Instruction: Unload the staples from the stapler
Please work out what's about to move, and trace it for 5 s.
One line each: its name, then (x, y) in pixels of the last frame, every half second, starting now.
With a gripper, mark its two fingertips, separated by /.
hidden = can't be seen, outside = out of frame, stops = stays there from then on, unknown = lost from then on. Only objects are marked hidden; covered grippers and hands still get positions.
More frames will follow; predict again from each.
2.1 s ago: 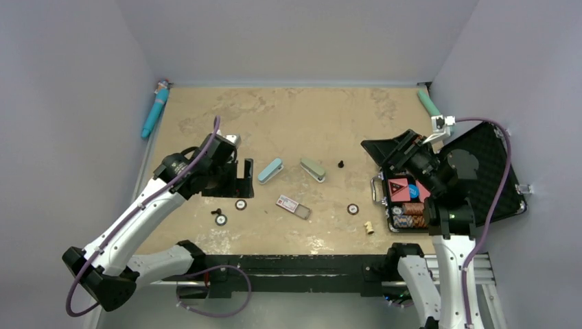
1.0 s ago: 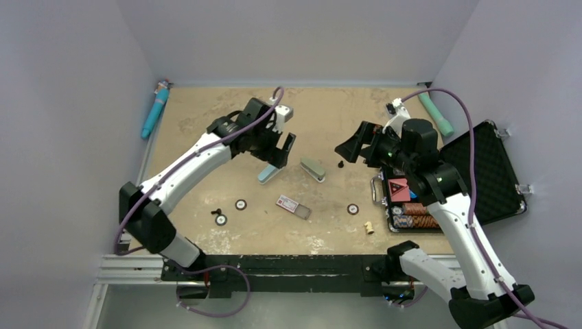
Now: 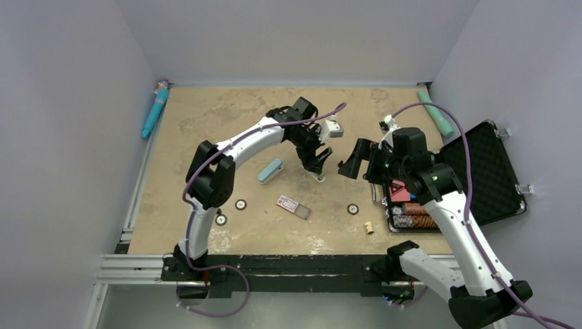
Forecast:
green stapler: (313, 170) (312, 170) (311, 171) (311, 170) (313, 164) (314, 149) (321, 133) (324, 124) (324, 125) (323, 125) (319, 133)
robot's left gripper: (315, 156)/(322, 173) (311, 161)/(315, 177) (308, 167)/(311, 177) (306, 172)/(310, 177) (311, 165)/(317, 168) (314, 156)/(319, 156) (319, 143)/(323, 141) (326, 133)/(329, 131) (326, 134)/(329, 132) (324, 134)/(328, 131) (284, 126)/(300, 121)
robot's right gripper: (340, 170)/(363, 175) (340, 175)/(363, 180) (338, 177)/(361, 183) (338, 177)/(360, 182) (349, 143)/(370, 152) (343, 128)/(348, 134) (344, 123)/(346, 126) (332, 117)/(333, 122) (330, 113)/(330, 116) (328, 113)/(328, 115) (323, 122)/(324, 124)

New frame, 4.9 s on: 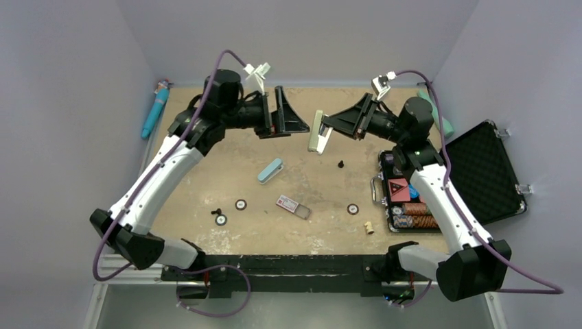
green stapler: (319, 132) (316, 139) (313, 140) (310, 142) (310, 142) (314, 145) (314, 149) (312, 156) (309, 164) (319, 150) (315, 142)
robot's left gripper: (291, 132)/(309, 127) (290, 121)/(300, 115) (303, 117)/(307, 111) (308, 126)/(311, 121) (309, 126)/(311, 123) (308, 131)/(311, 127) (305, 136)/(309, 131) (296, 150)/(301, 144) (284, 171)/(289, 165) (280, 188)/(280, 188) (277, 164)/(277, 164)
robot's right gripper: (324, 120)/(325, 122) (318, 127)/(320, 131) (313, 130)/(314, 134) (313, 127)/(314, 131) (313, 126)/(314, 129) (321, 130)/(322, 134) (322, 135)/(324, 139) (323, 142)/(325, 147) (325, 149)/(328, 155) (325, 140)/(330, 146) (316, 134)/(322, 139)

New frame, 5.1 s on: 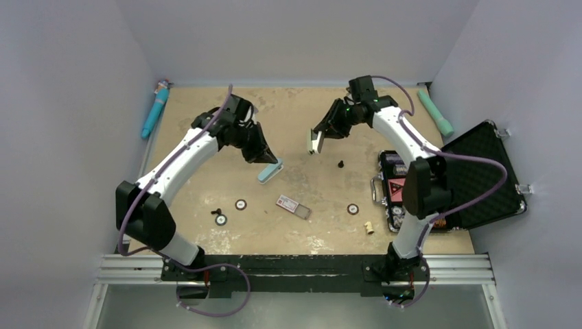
green stapler: (315, 141) (314, 140) (314, 140) (311, 137) (301, 127) (300, 115) (300, 111) (299, 109) (296, 112) (275, 116) (256, 129)
robot's left gripper: (276, 161)/(277, 161) (270, 146)/(289, 139) (268, 146)/(286, 140) (256, 156)/(272, 150) (263, 128)/(274, 129) (283, 114)/(294, 116) (291, 114)/(301, 116) (301, 116)/(305, 117) (295, 121)/(301, 122) (272, 122)/(279, 122) (254, 136)/(262, 136)
robot's right gripper: (316, 131)/(321, 136) (317, 130)/(322, 134) (318, 129)/(322, 132) (313, 123)/(316, 126) (299, 109)/(299, 110) (301, 98)/(299, 98) (302, 94)/(299, 94) (302, 91)/(300, 92) (304, 93)/(300, 98) (323, 92)/(331, 100) (334, 101)/(349, 105)

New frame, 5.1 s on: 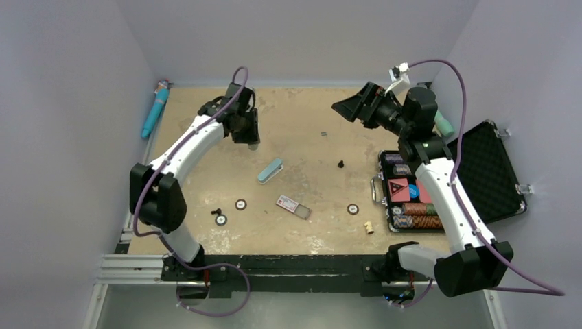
green stapler: (252, 135) (249, 153) stops
light blue stapler: (270, 171) (270, 171) (270, 171) (270, 171) (270, 171) (270, 171) (271, 172) (288, 154) (301, 127) (304, 106) (305, 97)
robot's left gripper: (250, 142)/(258, 141) (246, 160)/(254, 159) (234, 159)/(259, 159) (239, 150)/(263, 154) (261, 165)/(280, 175) (264, 169)/(277, 176) (267, 172)/(273, 175) (285, 156)/(292, 157) (296, 128)/(302, 129) (295, 103)/(300, 102) (299, 97)/(303, 96)
robot's right gripper: (333, 105)/(350, 110) (338, 111)/(356, 116) (339, 110)/(357, 116) (338, 112)/(355, 118) (339, 113)/(356, 119) (338, 115)/(356, 121) (337, 116)/(354, 122) (331, 117)/(347, 122) (328, 111)/(337, 111) (332, 107)/(335, 105) (325, 100)/(325, 100)

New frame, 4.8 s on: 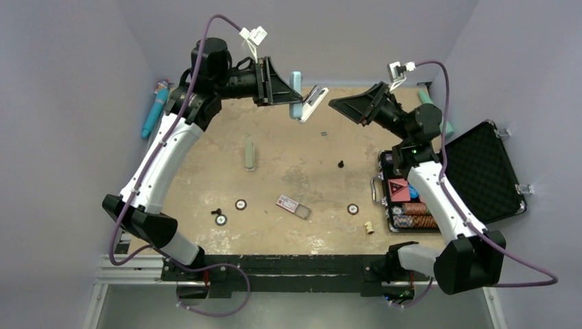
light blue stapler: (305, 98) (307, 95) (308, 95) (308, 97) (307, 102) (306, 106) (305, 110) (304, 114) (307, 120) (308, 130) (308, 139)
robot's left gripper: (298, 98)/(302, 97) (300, 94)/(304, 92) (302, 95)/(305, 93) (302, 96)/(305, 95) (297, 101)/(305, 97) (288, 93)/(295, 91) (292, 92)/(299, 89) (296, 93)/(299, 92) (292, 102)/(296, 99) (287, 127)/(291, 122) (285, 139)/(290, 133)
robot's right gripper: (330, 102)/(331, 101) (320, 93)/(318, 91) (318, 92)/(316, 91) (315, 93)/(313, 92) (313, 94)/(312, 94) (312, 99)/(312, 100) (311, 101)/(311, 102) (309, 103)/(309, 104) (311, 107)/(310, 110) (315, 119)/(316, 124) (324, 121)/(325, 128)

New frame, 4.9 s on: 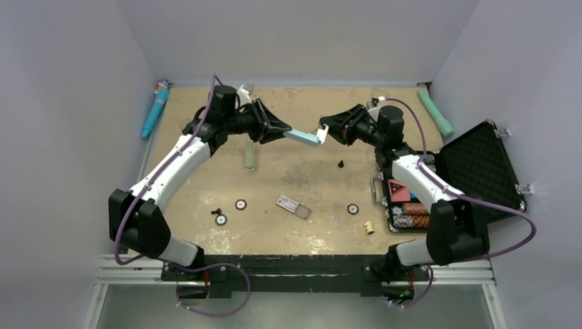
light blue stapler: (308, 136) (307, 146) (320, 132) (314, 135) (306, 142) (301, 140) (300, 139) (309, 139) (319, 144) (331, 143) (333, 128)
robot's left gripper: (286, 135)/(290, 129) (284, 154)/(288, 148) (287, 174)/(287, 174) (278, 158)/(289, 142) (291, 133)/(298, 122) (296, 127)/(299, 119) (297, 126)/(298, 122) (296, 139)/(298, 133) (301, 153)/(305, 145) (299, 179)/(299, 178) (301, 171)/(301, 170)
robot's right gripper: (322, 119)/(323, 126) (322, 129)/(325, 136) (328, 122)/(330, 129) (318, 129)/(322, 135) (304, 135)/(307, 139) (299, 130)/(301, 133) (298, 126)/(300, 130) (316, 124)/(319, 129) (330, 132)/(334, 138) (343, 132)/(348, 137) (337, 122)/(342, 127)

